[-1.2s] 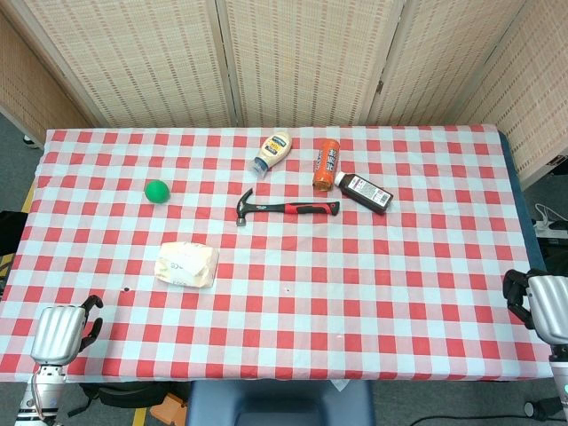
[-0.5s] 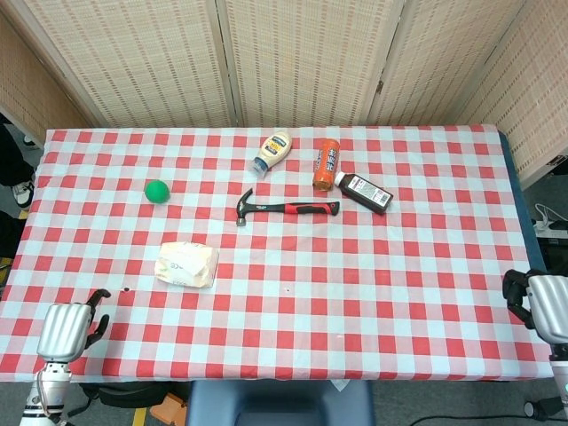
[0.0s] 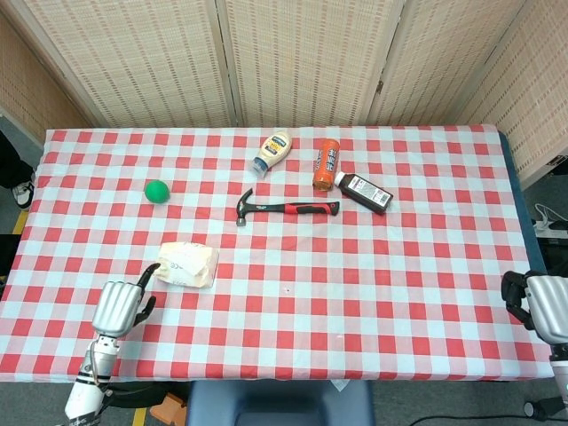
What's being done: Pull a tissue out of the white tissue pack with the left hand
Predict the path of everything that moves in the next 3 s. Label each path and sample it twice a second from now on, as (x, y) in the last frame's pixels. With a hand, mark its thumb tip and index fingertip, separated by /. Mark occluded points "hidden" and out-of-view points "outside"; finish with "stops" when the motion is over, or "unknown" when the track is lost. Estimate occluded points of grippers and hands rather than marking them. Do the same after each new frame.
white tissue: (188, 261) (189, 261) (184, 263) (155, 271) (109, 283) (80, 286) (73, 297)
left hand: (154, 297)/(159, 264) (182, 280)/(185, 259) (173, 275)/(174, 270) (124, 284)/(125, 279) (69, 300)/(69, 295) (58, 303)/(58, 298) (75, 309)/(75, 304)

